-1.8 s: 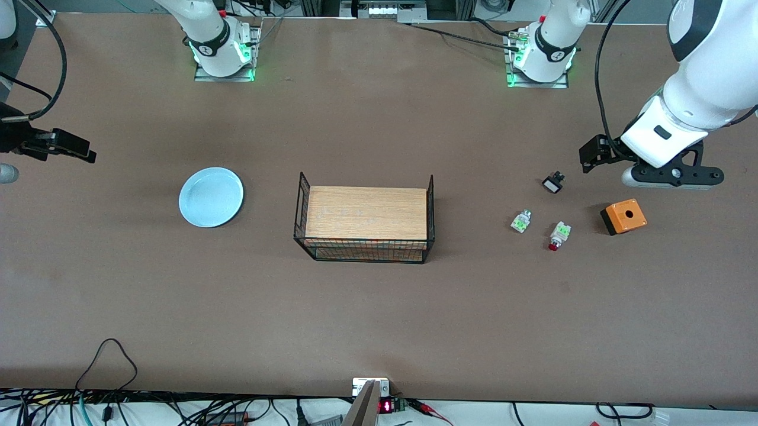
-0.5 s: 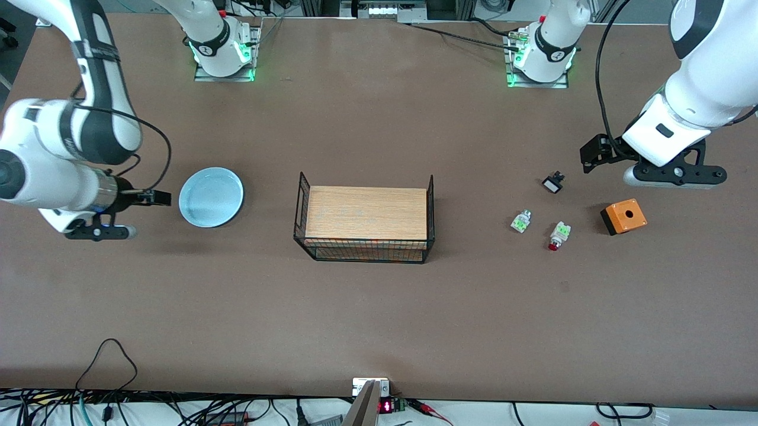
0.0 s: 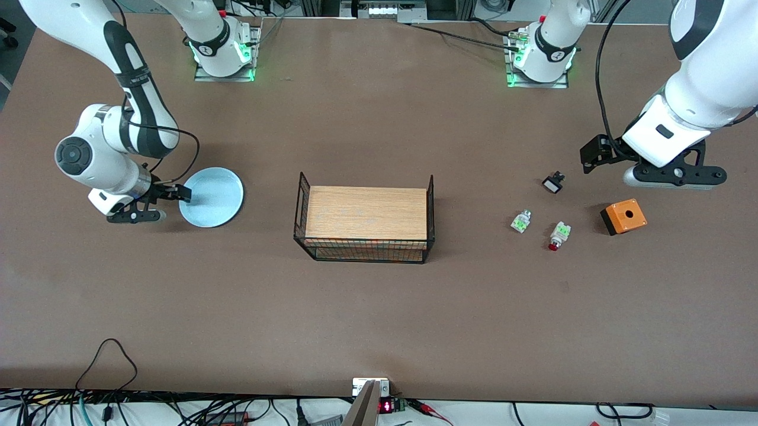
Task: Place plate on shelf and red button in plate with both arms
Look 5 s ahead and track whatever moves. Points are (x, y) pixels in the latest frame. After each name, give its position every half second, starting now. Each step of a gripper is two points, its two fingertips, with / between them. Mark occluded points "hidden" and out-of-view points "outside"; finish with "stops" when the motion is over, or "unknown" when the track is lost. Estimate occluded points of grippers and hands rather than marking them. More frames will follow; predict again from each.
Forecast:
light blue plate: (211, 196) (211, 196) (211, 196) (210, 196) (202, 190) (206, 179) (261, 181) (316, 183) (348, 188) (358, 192) (362, 200)
robot's left gripper: (586, 169)/(633, 171) (586, 169)/(633, 171) (587, 170)/(634, 172) (589, 172)/(635, 174) (589, 172)/(636, 174) (588, 172)/(635, 174) (588, 172)/(634, 174) (588, 172)/(635, 174) (588, 169)/(634, 170) (579, 175)/(623, 176) (552, 197)/(591, 199)
robot's right gripper: (155, 201)/(186, 200) (162, 197)/(192, 196) (171, 200)/(190, 198) (179, 198)/(181, 198) (165, 190)/(166, 190) (162, 166)/(163, 166) (229, 145)/(230, 146) (303, 145)/(303, 146) (324, 158)/(325, 159) (333, 161)/(334, 162) (338, 174)/(338, 175)

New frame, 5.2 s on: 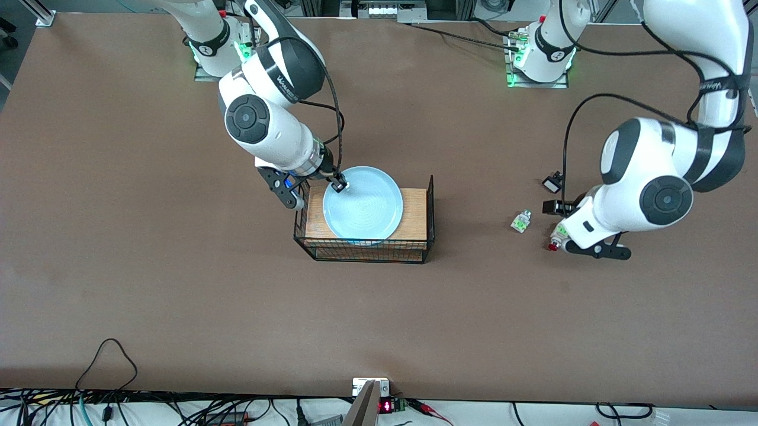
red push button: (559, 235) hidden hidden hidden hidden hidden hidden hidden hidden hidden (373, 191)
robot's left gripper: (550, 210)/(587, 215) (541, 227)/(574, 240) (535, 223)/(564, 238) (544, 228)/(572, 242) (552, 229)/(565, 235) (534, 201)/(548, 210) (457, 169)/(473, 177) (395, 180)/(411, 186) (369, 189)/(384, 195) (361, 189)/(384, 196) (385, 185)/(424, 194)
robot's right gripper: (339, 177)/(340, 178) (337, 183)/(341, 188) (298, 176)/(316, 202) (234, 147)/(262, 175) (137, 171)/(175, 188) (56, 175)/(101, 178) (60, 167)/(104, 169) (60, 157)/(104, 159) (61, 158)/(105, 160) stops

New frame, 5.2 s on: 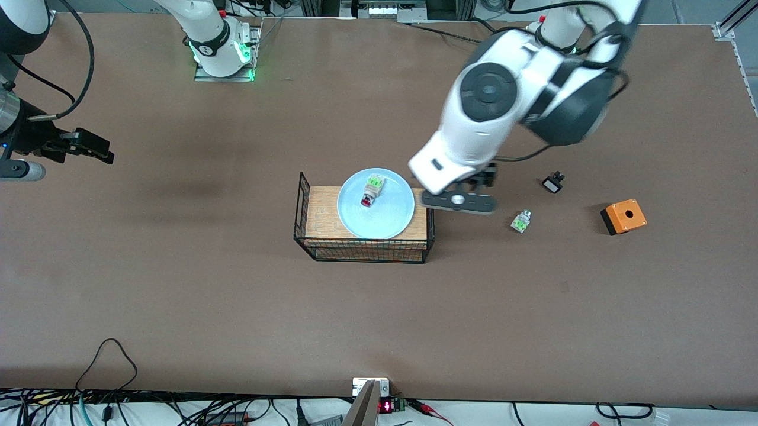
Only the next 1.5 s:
robot's left gripper: (427, 181)/(469, 186) (517, 179)/(563, 183) (597, 175)/(646, 183) (610, 164)/(656, 170)

